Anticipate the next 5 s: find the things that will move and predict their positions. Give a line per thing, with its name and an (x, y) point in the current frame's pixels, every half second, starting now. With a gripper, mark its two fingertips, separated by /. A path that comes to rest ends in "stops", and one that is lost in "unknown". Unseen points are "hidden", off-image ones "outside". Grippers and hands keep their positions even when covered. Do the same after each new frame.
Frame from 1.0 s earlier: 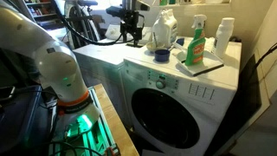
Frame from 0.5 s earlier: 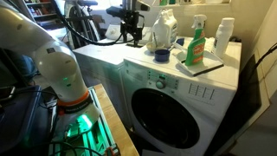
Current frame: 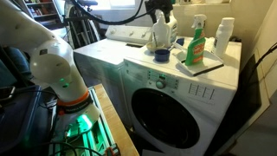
green spray bottle: (197, 43) (197, 43) (197, 43) (197, 43) (197, 43) (196, 43) (198, 36) (205, 16) (199, 19) (203, 26) (205, 30)
gripper: (168, 23)/(156, 24) outside/(184, 6) (203, 1)/(187, 7) (212, 14)/(195, 18) (207, 24)/(191, 24) (204, 23)/(198, 23) (204, 19)/(198, 20) outside outside/(194, 2) (205, 9)/(199, 11) (207, 13)/(201, 15)

